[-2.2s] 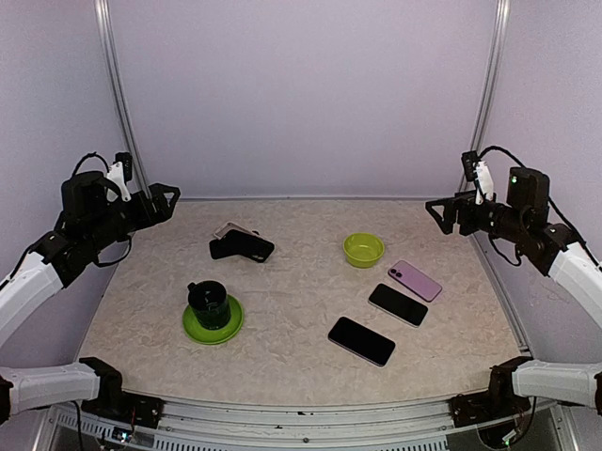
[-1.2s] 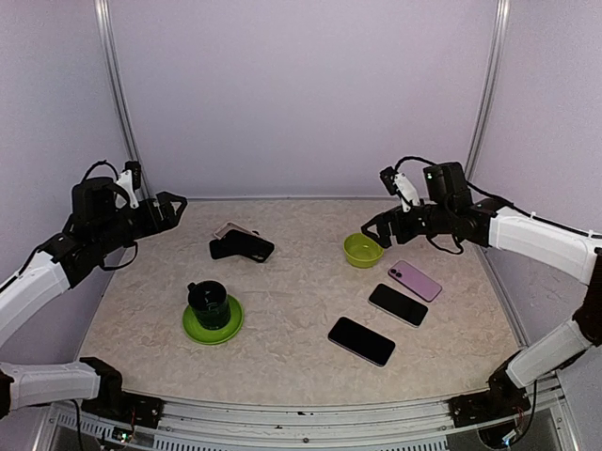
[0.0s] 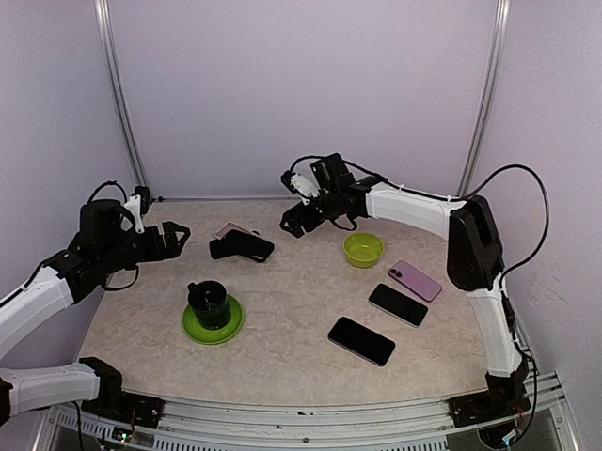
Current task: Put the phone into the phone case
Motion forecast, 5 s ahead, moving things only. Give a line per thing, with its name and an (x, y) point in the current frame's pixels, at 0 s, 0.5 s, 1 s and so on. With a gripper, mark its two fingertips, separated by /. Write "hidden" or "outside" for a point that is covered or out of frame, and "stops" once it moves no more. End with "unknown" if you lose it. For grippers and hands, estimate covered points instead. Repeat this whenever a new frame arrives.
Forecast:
black phone case: (248, 245) (248, 245) (248, 245) (248, 245) (247, 245) (245, 245) (243, 243) (242, 236) (253, 227) (283, 263) (295, 296)
robot's left gripper: (158, 236)/(188, 231) (156, 233)/(186, 228) (154, 233)/(184, 228) (151, 231)/(181, 225) (150, 230)/(181, 225) (148, 229)/(178, 223) (148, 229)/(178, 223) (147, 229)/(178, 223) (157, 224)/(186, 223) (201, 206)/(223, 222) (262, 255)/(277, 284)
robot's right gripper: (282, 227)/(304, 212) (266, 241)/(287, 228) (260, 242)/(281, 243) (258, 240)/(275, 247) (257, 245)/(269, 254) (264, 248)/(268, 252) (265, 249)/(266, 250) (265, 238)/(266, 239) (280, 222)/(281, 222) (311, 249)/(312, 248) (320, 277)/(320, 275)

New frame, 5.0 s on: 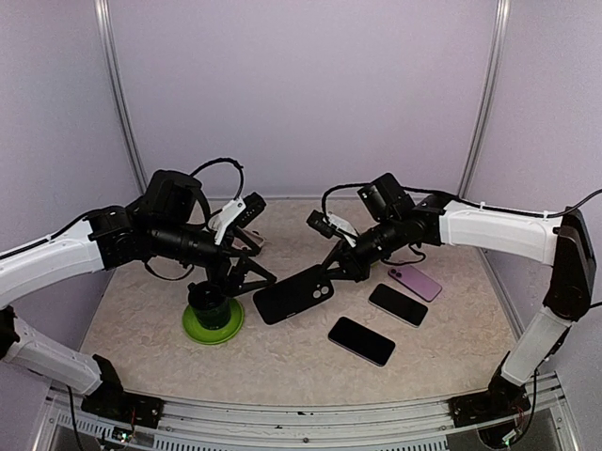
black phone case: (293, 294) (301, 304) (302, 306) (301, 297) (297, 265) (283, 232) (270, 229) (262, 224) (259, 226) (260, 231) (272, 267)
robot's left gripper: (260, 252)/(274, 281) (277, 283)/(288, 308) (286, 306)/(289, 315) (288, 307)/(289, 310) (285, 266)/(287, 268) (273, 245)/(275, 246) (263, 242)/(266, 241) (257, 239)/(260, 238) (253, 238)/(256, 238) (244, 243)/(270, 237) (198, 225)/(225, 213)
robot's right gripper: (319, 275)/(320, 273) (325, 285)/(326, 283) (325, 285)/(326, 283) (325, 287)/(327, 275) (331, 249)/(345, 231) (303, 243)/(322, 235) (285, 236)/(303, 231) (278, 232)/(285, 229) (274, 228)/(274, 228) (278, 229)/(279, 229) (296, 257)/(296, 257)

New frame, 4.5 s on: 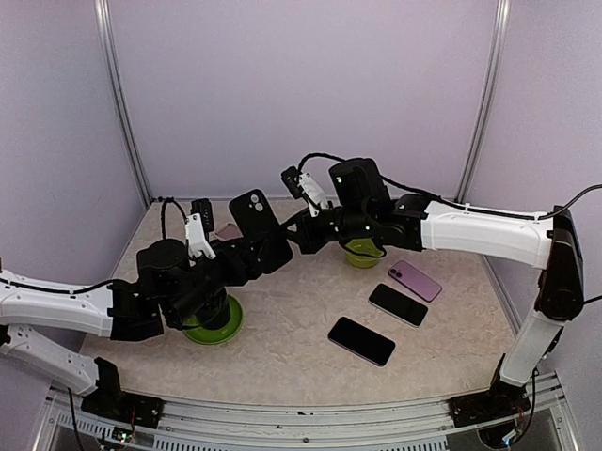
black phone case: (261, 232) (274, 271) (286, 307) (289, 311) stops
robot's left gripper: (241, 241)/(269, 235) (192, 226)/(220, 214) (185, 240)/(215, 229) (187, 246)/(217, 236) (191, 249)/(223, 240) (201, 255)/(235, 247) (220, 263)/(254, 258) (230, 269)/(265, 266) (231, 271)/(266, 268) (228, 272)/(264, 268) (226, 273)/(262, 269)
robot's right gripper: (281, 230)/(281, 230) (297, 262)/(297, 262) (300, 298)/(300, 298) (299, 300)/(300, 295) (304, 308)/(310, 289) (324, 317)/(339, 289) (335, 330)/(354, 303) (335, 342)/(355, 315) (335, 347)/(354, 320) (332, 345)/(348, 321) (330, 343)/(346, 322)

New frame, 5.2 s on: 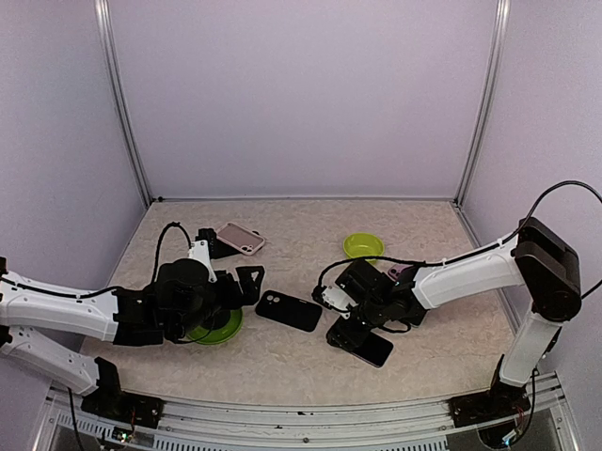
black phone with purple edge: (360, 342) (364, 338) (362, 333) (359, 330) (351, 327) (345, 328) (342, 327) (333, 315) (320, 292) (306, 269) (305, 261)
robot's left gripper: (226, 273)/(262, 269) (233, 276)/(268, 272) (265, 288)/(295, 288) (297, 309)/(319, 311) (317, 315)/(334, 316) (325, 325)/(336, 326) (331, 328)/(333, 328) (327, 322)/(329, 322) (307, 299)/(308, 299) (279, 265)/(280, 266) (281, 264)/(282, 265)
robot's right gripper: (330, 343)/(346, 321) (335, 340)/(351, 318) (333, 330)/(349, 305) (330, 330)/(345, 303) (323, 333)/(336, 304) (318, 337)/(331, 306) (318, 339)/(331, 307) (318, 337)/(337, 295) (330, 305)/(359, 265) (355, 268)/(386, 244) (334, 271)/(351, 255)

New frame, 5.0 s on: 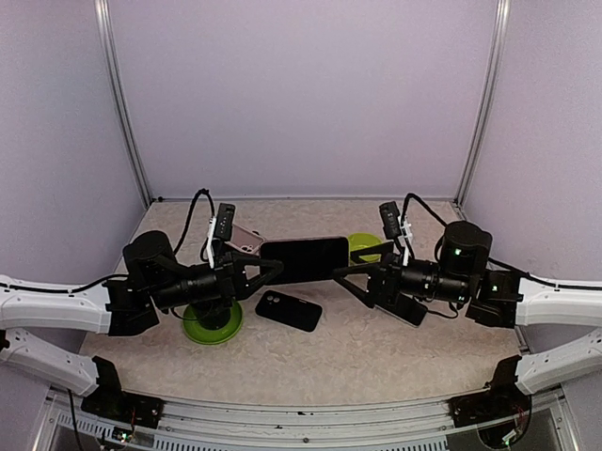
black phone case: (289, 311) (289, 311) (289, 311) (289, 311) (289, 311) (289, 311) (289, 311) (296, 313) (303, 315) (310, 316) (314, 318)
black phone with purple edge: (304, 260) (312, 270) (316, 275) (317, 276) (326, 275) (341, 276) (348, 281) (356, 282) (365, 283) (374, 284) (363, 294)
robot's left gripper: (280, 264)/(281, 265) (289, 272)/(289, 273) (292, 276)/(293, 276) (292, 276)/(293, 276) (283, 273)/(290, 274) (266, 278)/(290, 276) (261, 280)/(295, 277) (257, 294)/(293, 298) (265, 301)/(300, 303) (279, 308)/(312, 307) (286, 312)/(316, 309)
robot's right gripper: (334, 273)/(351, 256) (324, 279)/(330, 272) (320, 281)/(322, 276) (325, 278)/(324, 278) (331, 277)/(331, 277) (344, 278)/(345, 278) (348, 282)/(349, 281) (352, 285)/(353, 285) (362, 281)/(363, 281) (371, 286)/(373, 286) (360, 303)/(361, 303)

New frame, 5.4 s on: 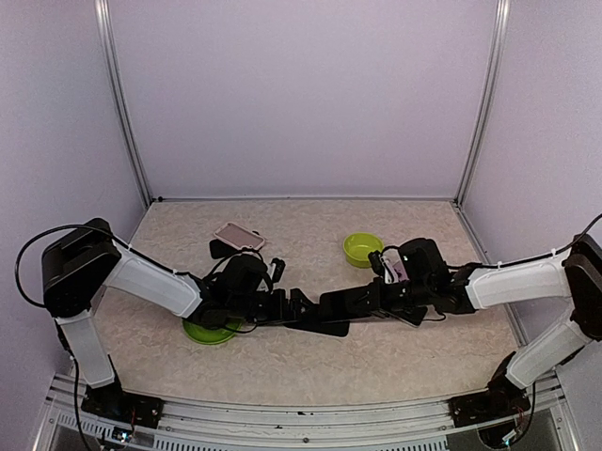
black phone with purple edge: (352, 303) (337, 305) (331, 308) (326, 311) (323, 311) (320, 310) stops
robot's right gripper: (349, 304)/(351, 305) (338, 304)/(339, 305) (335, 308)/(336, 310) (330, 311)/(331, 312) (326, 311)/(327, 312) (323, 311)/(324, 312) stops

